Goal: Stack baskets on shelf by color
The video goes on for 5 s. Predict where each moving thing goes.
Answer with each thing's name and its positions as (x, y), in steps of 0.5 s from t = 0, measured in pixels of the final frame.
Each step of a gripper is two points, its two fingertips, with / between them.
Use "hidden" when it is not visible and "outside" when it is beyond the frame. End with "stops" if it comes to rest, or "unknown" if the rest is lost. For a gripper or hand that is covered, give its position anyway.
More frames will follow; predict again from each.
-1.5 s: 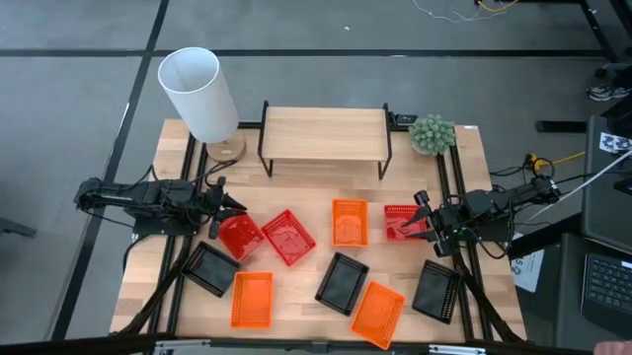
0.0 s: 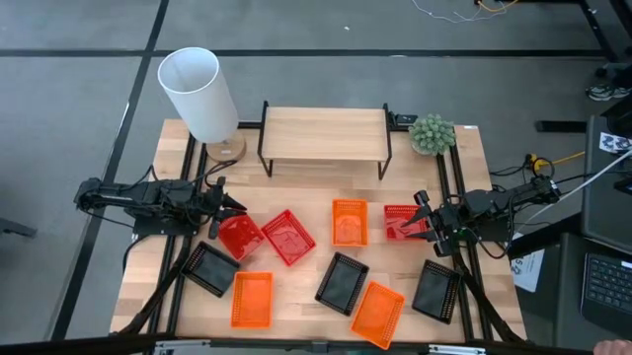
robot's right gripper: (404, 237)/(401, 228) (404, 237)/(401, 228) (404, 237)/(401, 228) (404, 237)/(401, 228) (404, 237)/(401, 228) (404, 237)/(401, 228) (404, 237)/(401, 228) (404, 237)/(401, 228) (404, 237)/(401, 228) (418, 229)/(413, 219) (400, 236)/(397, 227)

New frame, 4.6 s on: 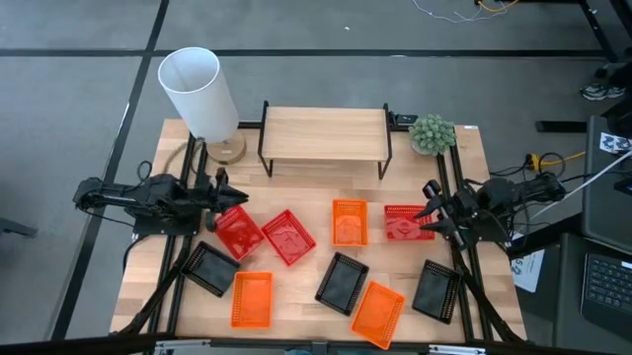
red plastic basket: (409, 223) (409, 223) (409, 223) (409, 223) (409, 223) (409, 222) (408, 221) (408, 220) (406, 218) (396, 211) (380, 177)
robot's left gripper: (248, 197)/(247, 200) (248, 221)/(246, 224) (288, 235)/(287, 239) (292, 247)/(291, 251) stops
robot's right gripper: (419, 228)/(413, 219) (397, 239)/(394, 230) (398, 242)/(398, 234) (400, 238)/(401, 230) (391, 227)/(396, 221) (385, 225)/(391, 220) (385, 226)/(391, 222) (379, 229)/(385, 224) (381, 231)/(387, 226) (386, 236)/(386, 236) (368, 202)/(368, 202)

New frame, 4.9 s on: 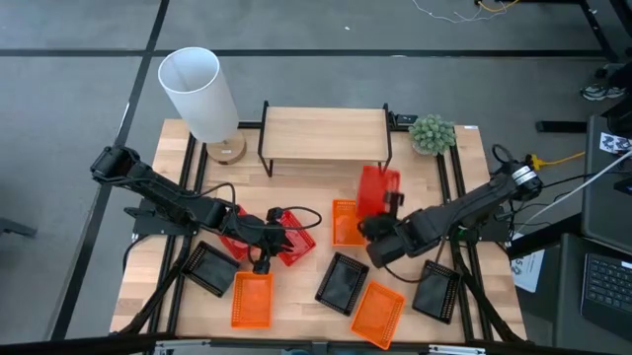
red plastic basket: (377, 193) (391, 111) (373, 123) (370, 131) stops
robot's right gripper: (372, 218)/(372, 218) (381, 140)/(381, 140) (372, 151)/(372, 151) (370, 154)/(370, 151) (373, 148)/(374, 142) (395, 197)/(397, 191) (376, 236)/(376, 230) (358, 244)/(358, 237) (357, 249)/(357, 242) (358, 248)/(358, 246) (357, 249)/(357, 249)

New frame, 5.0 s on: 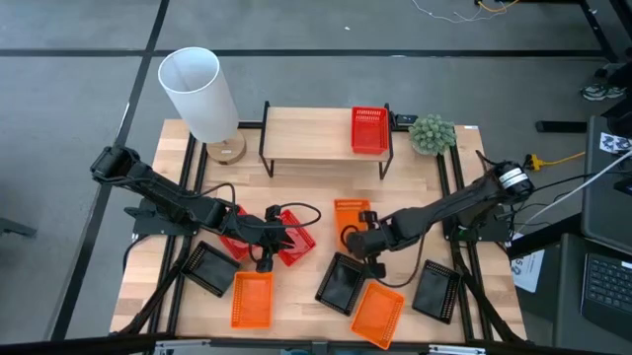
orange plastic basket: (353, 225) (341, 189) (328, 117) (322, 108) (331, 121) (331, 126) stops
black plastic basket: (436, 291) (436, 291) (436, 291) (436, 291) (436, 291) (436, 291) (436, 291) (436, 291) (436, 291) (435, 290) (421, 278)
robot's right gripper: (357, 249)/(357, 249) (344, 212)/(344, 212) (323, 146)/(323, 146) (317, 138)/(317, 138) (331, 147)/(331, 147) (334, 151)/(334, 147) (333, 150)/(334, 142) (350, 176)/(352, 168) (394, 242)/(394, 233) (432, 281)/(435, 273) (405, 272)/(407, 265)

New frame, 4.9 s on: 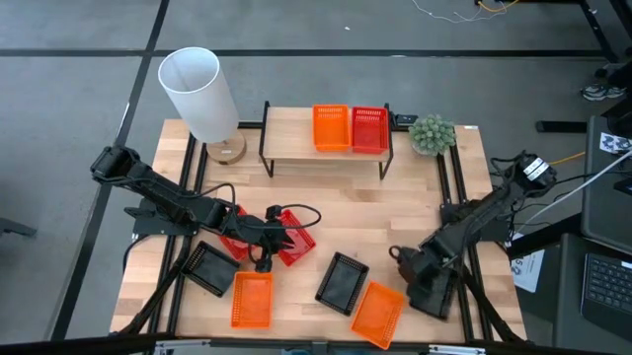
black plastic basket: (433, 289) (373, 234) (372, 233) (354, 225) (338, 216) stops
red plastic basket: (288, 238) (288, 238) (288, 238) (288, 238) (288, 238) (288, 238) (288, 238) (288, 238) (288, 238) (294, 234) (317, 223)
robot's left gripper: (295, 244)/(295, 247) (296, 244)/(295, 247) (296, 244)/(295, 247) (296, 244)/(295, 247) (312, 230)/(312, 234) (302, 246)/(302, 249) (297, 253)/(297, 256) (287, 242)/(286, 245) (281, 223)/(281, 226) (281, 223)/(281, 226) (281, 215)/(281, 219)
robot's right gripper: (418, 285)/(421, 278) (358, 230)/(361, 222) (408, 236)/(413, 230) (362, 223)/(366, 215) (363, 221)/(367, 214) (361, 240)/(363, 231) (347, 245)/(347, 236) (318, 259)/(316, 250) (305, 261)/(302, 253) (306, 254)/(305, 251) (319, 242)/(319, 242)

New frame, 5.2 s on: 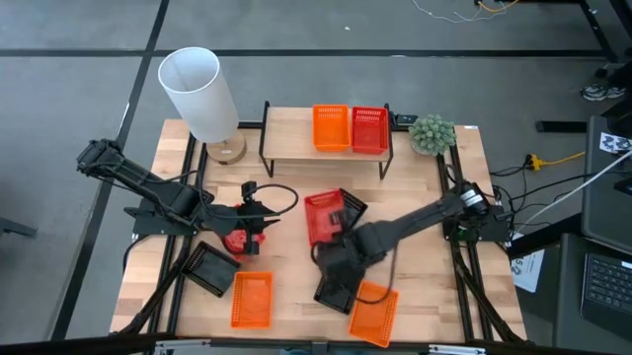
black plastic basket: (341, 215) (341, 215) (341, 215) (341, 215) (341, 215) (341, 215) (341, 215) (341, 215) (336, 215) (312, 214) (306, 214)
red plastic basket: (326, 218) (363, 187) (367, 147) (370, 116) (373, 123) (373, 128) stops
robot's left gripper: (281, 215)/(281, 219) (281, 215)/(281, 219) (282, 212)/(282, 216) (284, 209)/(284, 213) (284, 209)/(284, 213) (284, 209)/(284, 213) (284, 209)/(284, 213) (292, 216)/(293, 220) (315, 221)/(315, 225) (315, 223)/(315, 227) (305, 232)/(304, 235)
robot's right gripper: (337, 242)/(337, 241) (371, 213)/(371, 213) (395, 155)/(395, 155) (373, 138)/(373, 138) (379, 144)/(379, 144) (380, 146)/(381, 141) (376, 154)/(377, 148) (405, 225)/(404, 219) (379, 215)/(381, 210) (331, 219)/(332, 214) (366, 226)/(367, 220)

